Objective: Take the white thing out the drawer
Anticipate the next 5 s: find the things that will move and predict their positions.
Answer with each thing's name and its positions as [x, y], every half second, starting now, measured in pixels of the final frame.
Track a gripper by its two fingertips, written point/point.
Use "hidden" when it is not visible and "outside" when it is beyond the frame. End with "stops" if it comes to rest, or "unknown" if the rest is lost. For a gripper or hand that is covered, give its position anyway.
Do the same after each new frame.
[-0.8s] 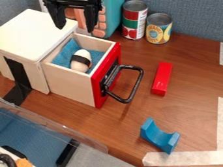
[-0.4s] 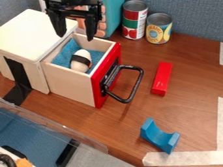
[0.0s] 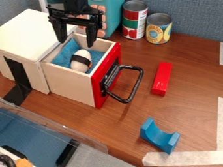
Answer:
white toy sushi with black band: [81, 61] [81, 61] [81, 61] [81, 62] [80, 64] [80, 63] [90, 55] [130, 59] [170, 91] [168, 97] [161, 101]
black robot gripper: [62, 43]/[90, 47] [64, 47]/[90, 50] [65, 50]/[91, 54] [72, 58]/[97, 63] [69, 66]/[91, 69] [70, 65]/[88, 67] [82, 55]/[97, 57] [122, 59]/[138, 63] [161, 91]/[178, 98] [160, 97]/[174, 102] [144, 98]/[167, 111]

